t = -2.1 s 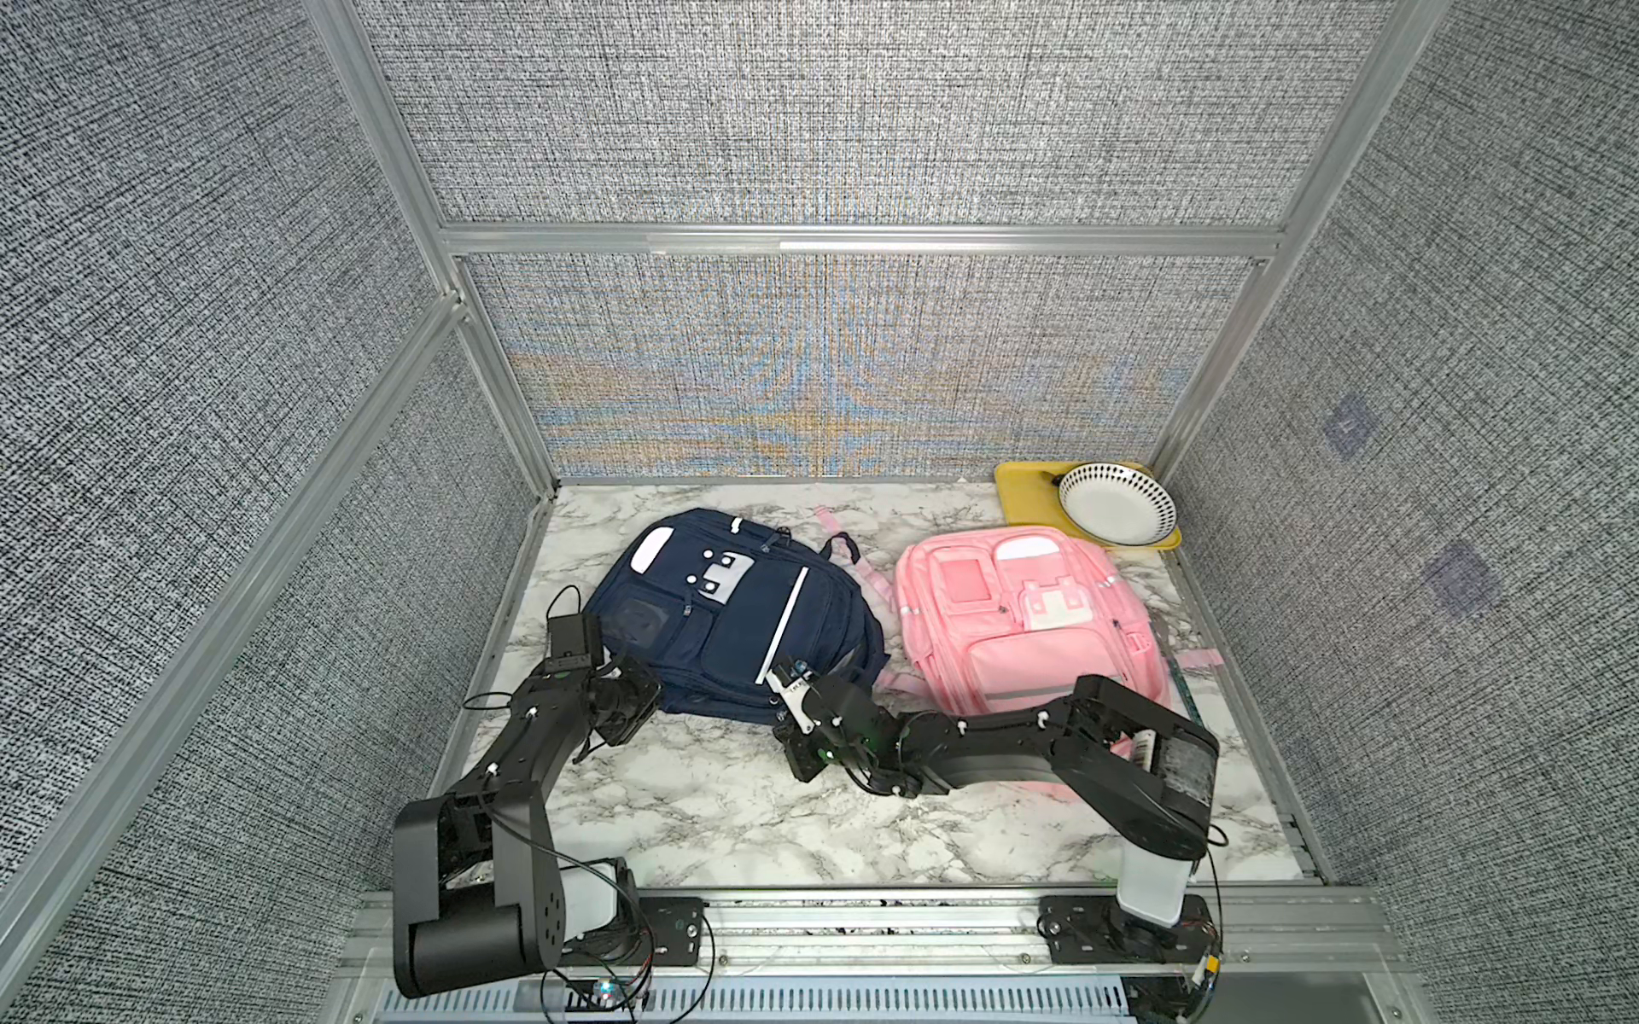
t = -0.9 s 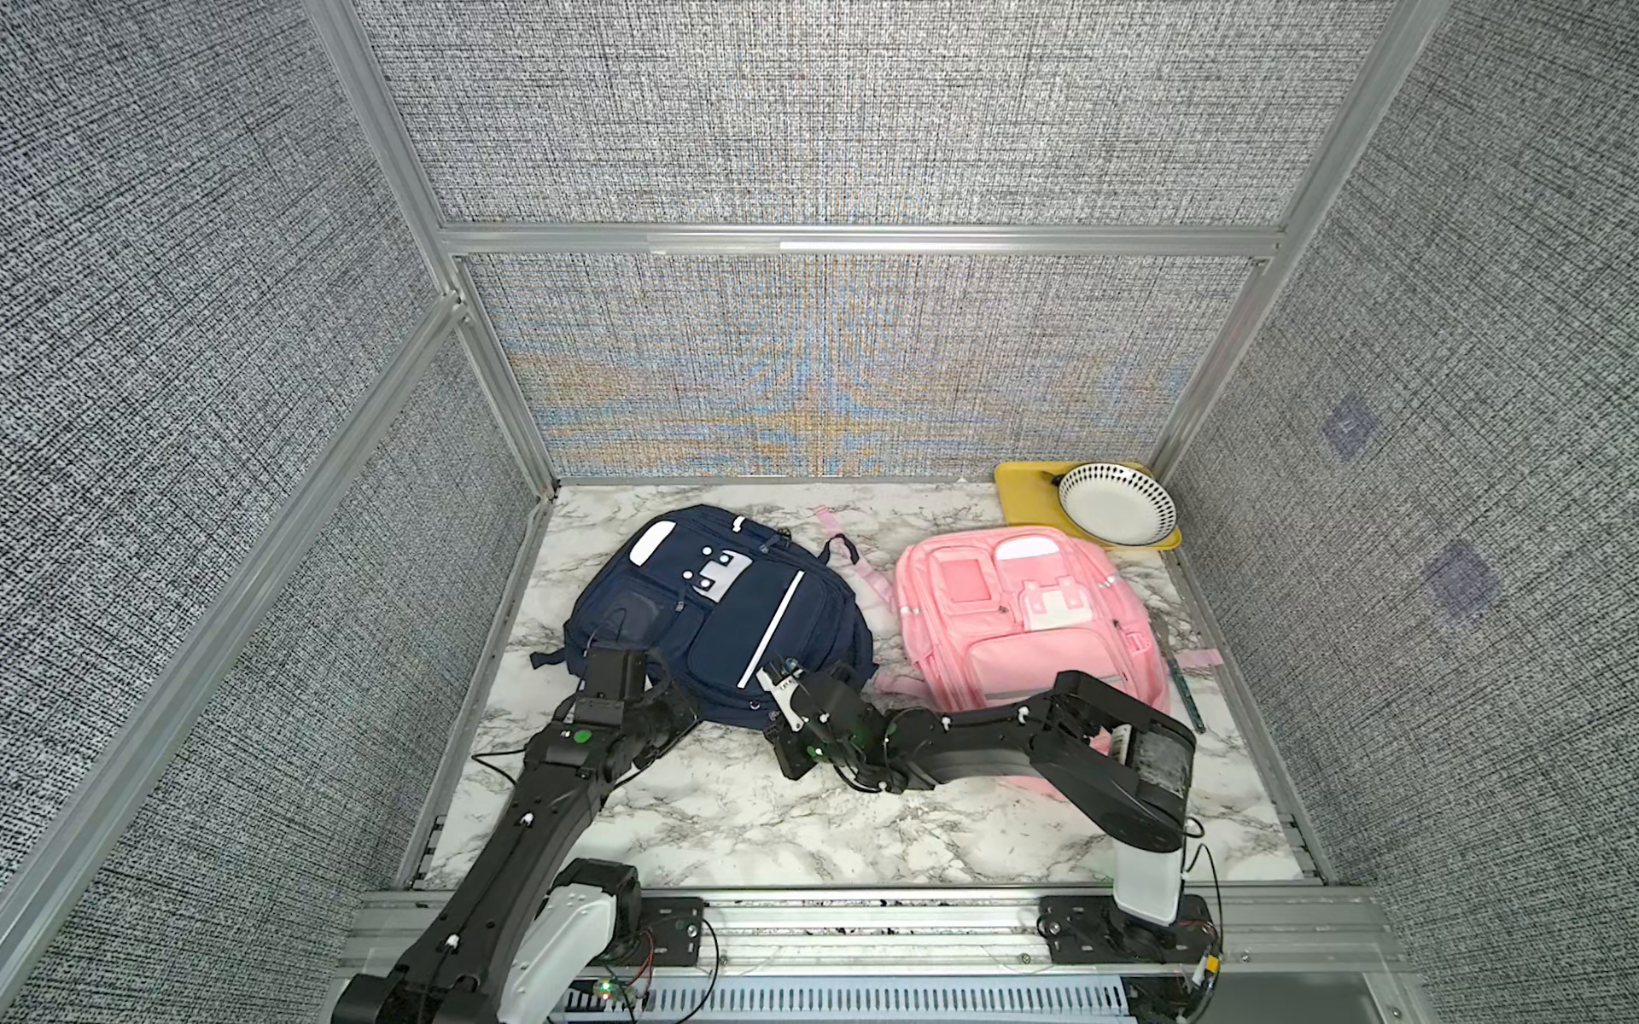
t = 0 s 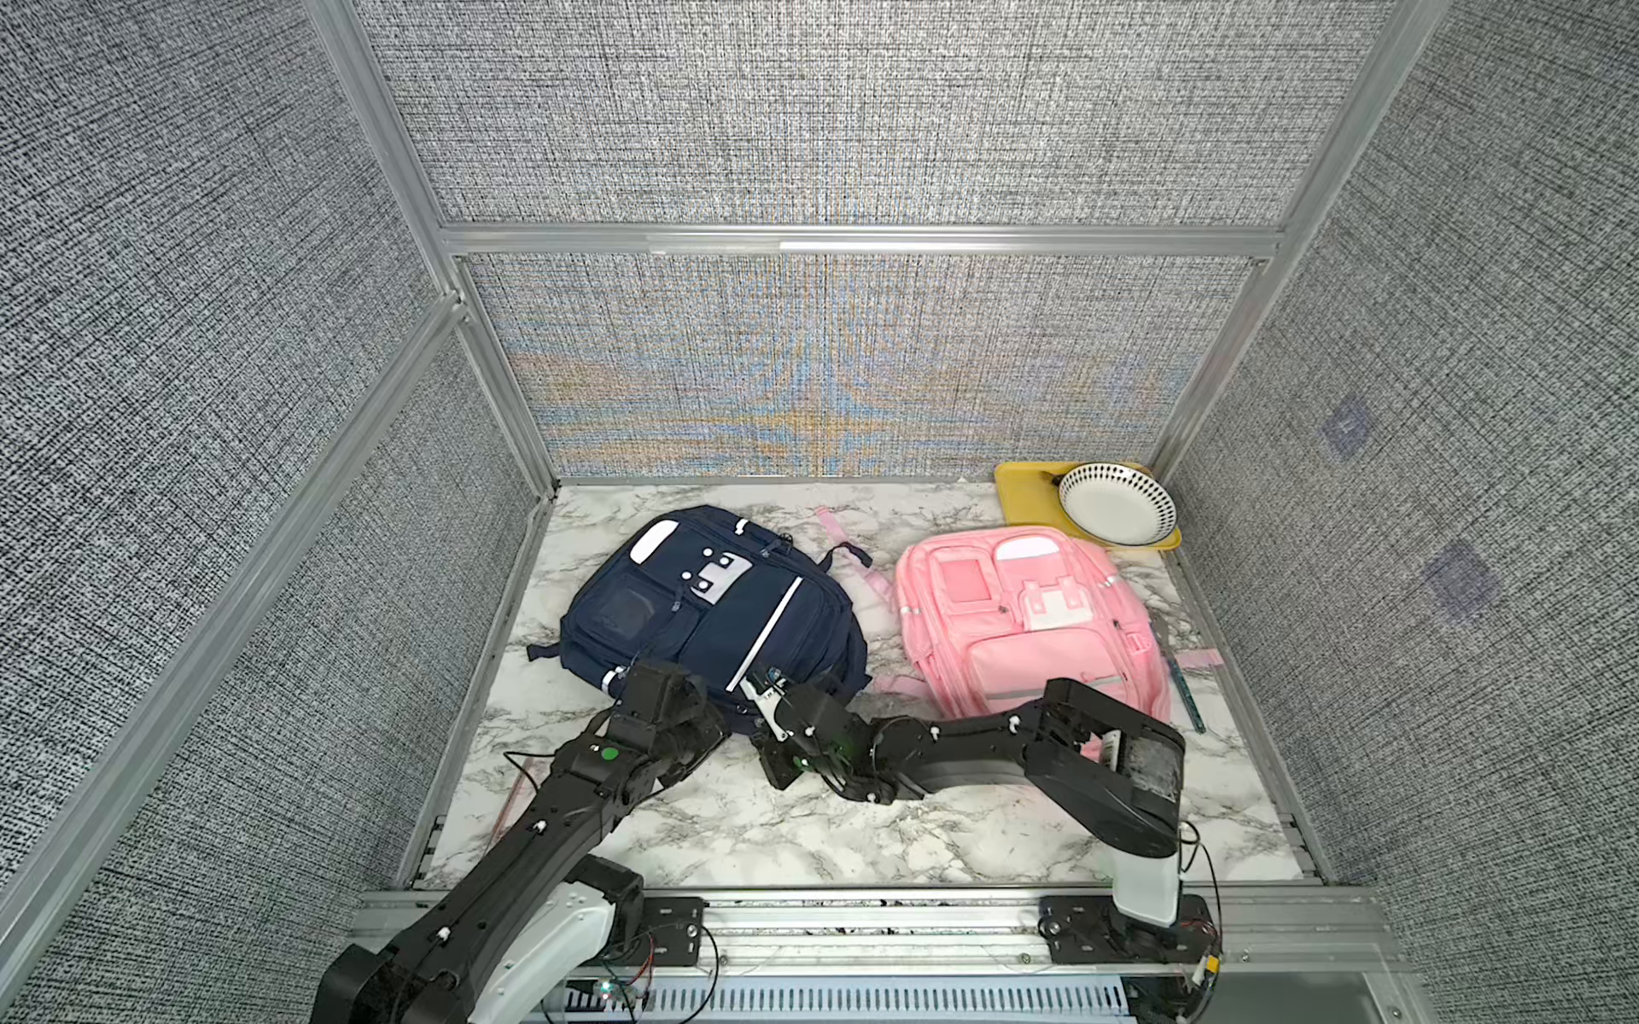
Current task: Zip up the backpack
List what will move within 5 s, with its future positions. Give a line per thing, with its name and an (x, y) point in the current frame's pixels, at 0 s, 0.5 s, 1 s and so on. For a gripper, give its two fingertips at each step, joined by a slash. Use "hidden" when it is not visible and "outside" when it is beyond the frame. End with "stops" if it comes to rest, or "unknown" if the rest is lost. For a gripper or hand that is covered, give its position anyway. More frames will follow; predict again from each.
robot's left gripper: (707, 740)/(729, 718) (706, 742)/(729, 721) (693, 742)/(716, 718) (705, 731)/(705, 731) (704, 733)/(704, 733) (699, 732)/(699, 732) (692, 731)/(693, 731) (688, 727)/(689, 726) (671, 722)/(671, 722) (652, 694)/(657, 690) (658, 730)/(681, 711)
robot's right gripper: (751, 737)/(753, 735) (746, 740)/(748, 739) (736, 749)/(738, 747) (734, 755)/(736, 753) (746, 757)/(748, 755) (763, 747)/(765, 746) (768, 753)/(770, 752) (792, 737)/(793, 735) (782, 748)/(783, 747) (735, 760)/(737, 758) (729, 757)/(731, 755)

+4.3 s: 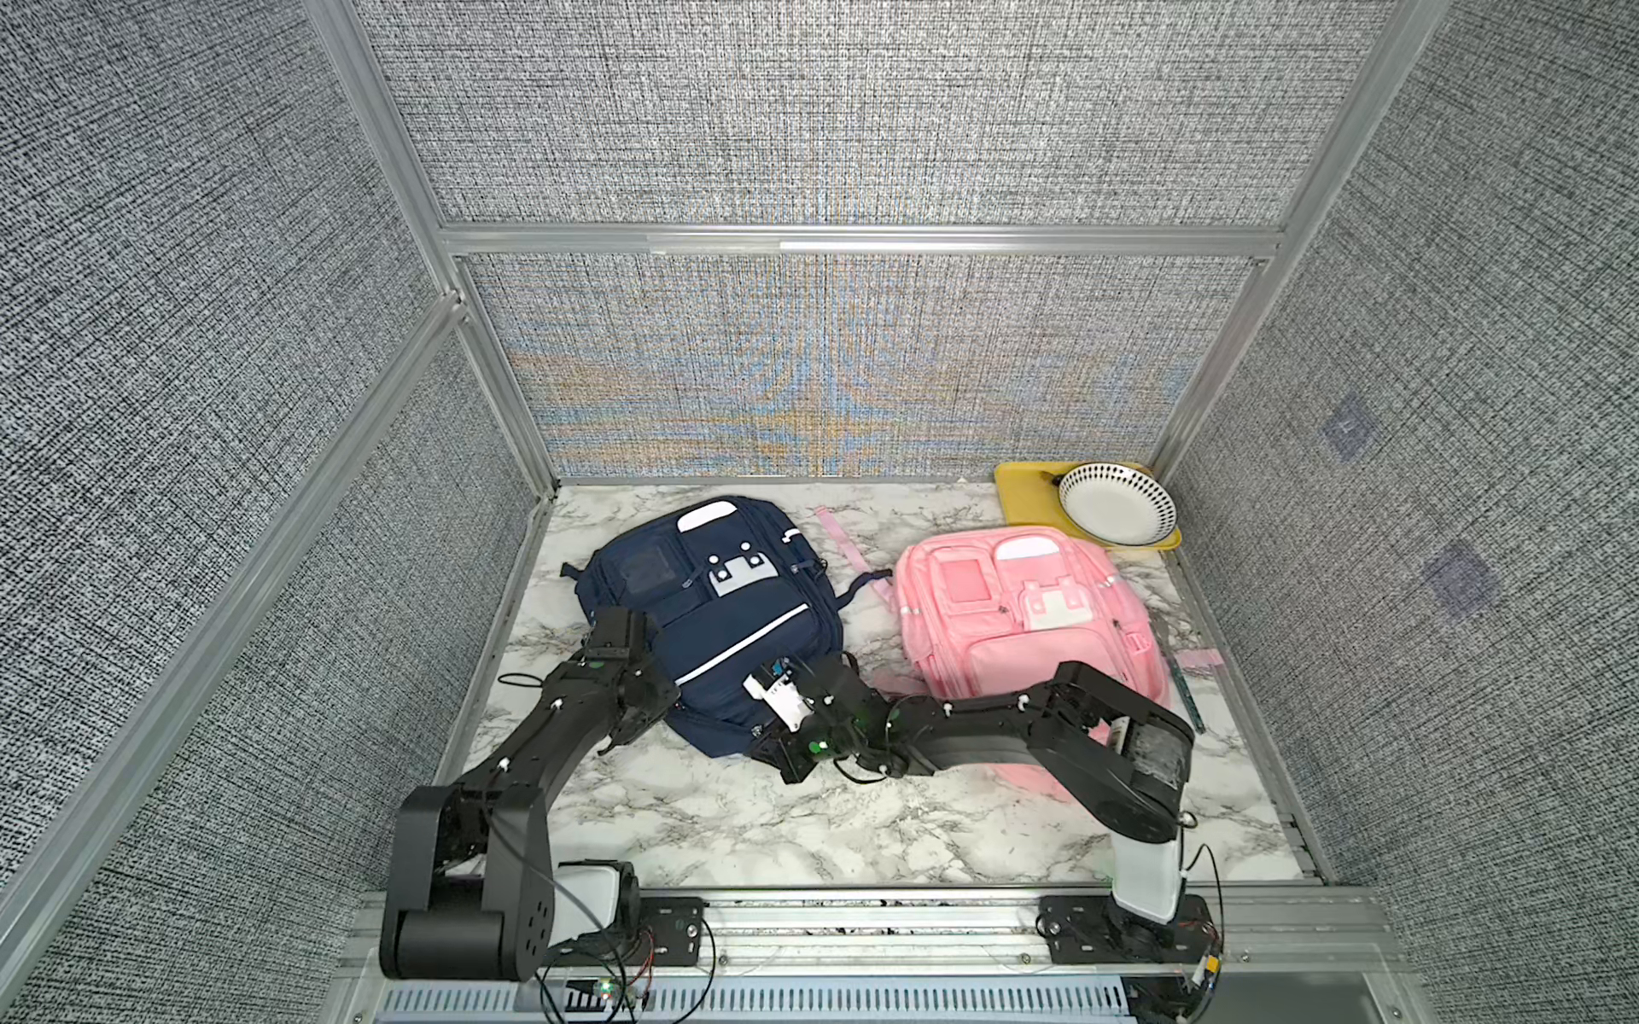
navy blue backpack: (714, 622) (720, 622) (725, 622) (730, 622) (736, 627) (741, 631) (753, 636) stops
robot's left gripper: (656, 705)/(656, 705) (642, 716)/(664, 699) (673, 748)/(699, 725) (678, 742)/(705, 716) (684, 743)/(707, 718) (696, 734)/(697, 733) (695, 733)/(696, 732) (692, 724)/(693, 723) (671, 716)/(672, 715) stops
robot's right gripper: (751, 754)/(752, 752) (732, 758)/(734, 757) (728, 757)/(729, 755) (723, 764)/(725, 762) (722, 771)/(724, 770) (728, 778)/(730, 776) (746, 778)/(748, 777) (776, 773)/(777, 771) (791, 764)/(793, 762) (777, 779)/(780, 774) (776, 779)/(793, 763)

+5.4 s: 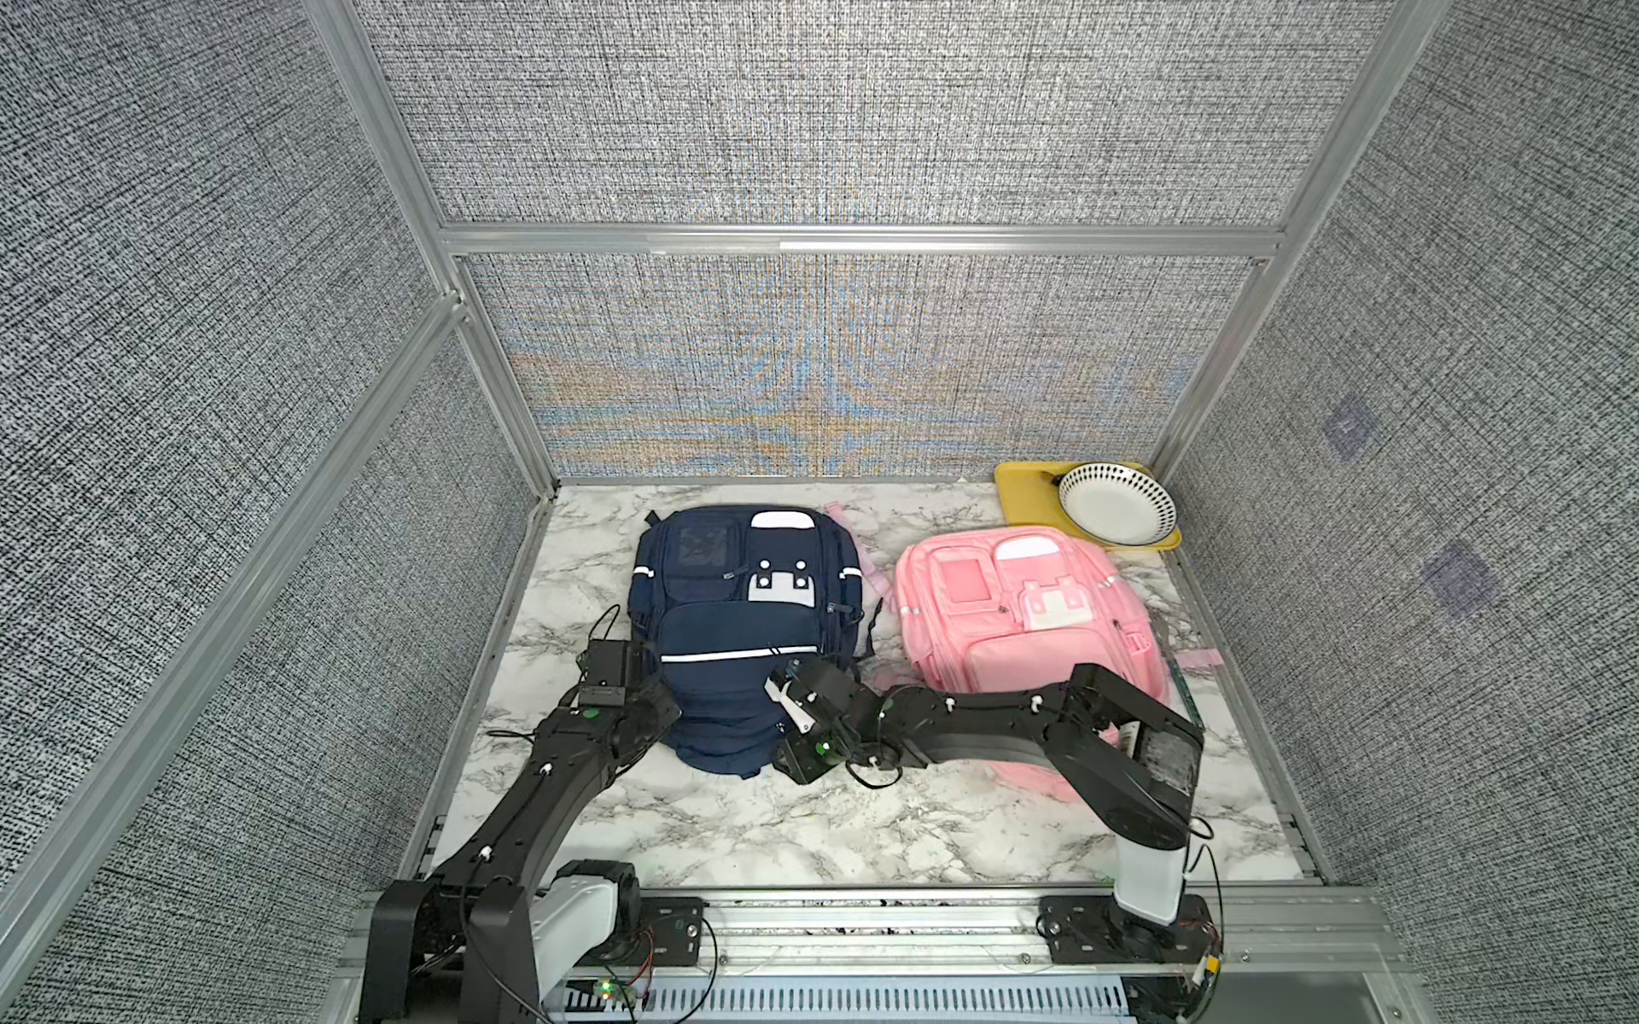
robot's left gripper: (663, 714)/(664, 714) (664, 714)/(665, 713) (663, 719)/(664, 718) (662, 721)/(663, 720) (645, 726)/(646, 725) (625, 717)/(637, 707) (663, 754)/(686, 734) (701, 764)/(731, 738) (700, 752)/(730, 724) (704, 731)/(705, 729) (691, 730)/(693, 728)
robot's right gripper: (774, 761)/(793, 748) (785, 742)/(792, 738) (796, 737)/(798, 735) (820, 732)/(822, 731) (848, 740)/(850, 738) (835, 743)/(837, 742) (822, 745)/(824, 743) (816, 742)/(817, 740) (819, 761)/(821, 760) (831, 752)/(832, 750) (861, 713)/(862, 712)

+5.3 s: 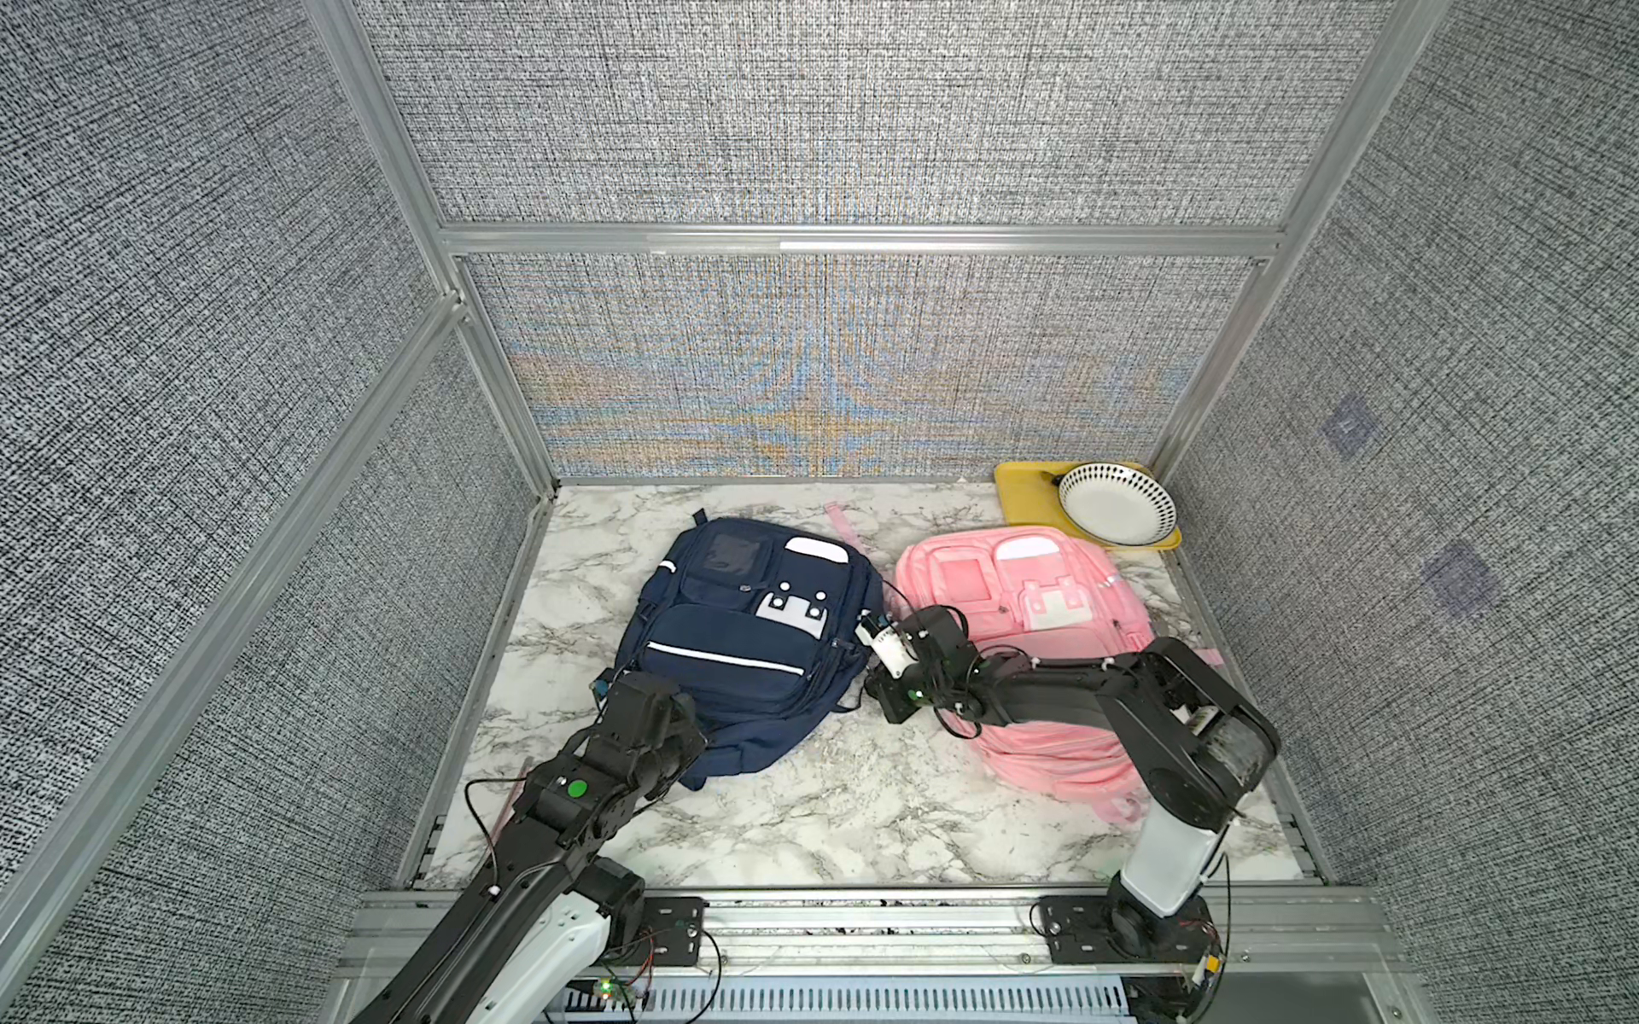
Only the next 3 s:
robot's left gripper: (695, 730)/(697, 729) (709, 744)/(710, 742) (688, 739)/(737, 697) (614, 663)/(683, 644) (592, 635)/(656, 627) (612, 613)/(674, 611) (620, 610)/(681, 611)
robot's right gripper: (869, 687)/(871, 685) (847, 657)/(849, 656) (836, 635)/(879, 609) (1009, 596)/(1076, 587) (1059, 626)/(1124, 632) (1048, 614)/(1111, 616) (1048, 615)/(1110, 617)

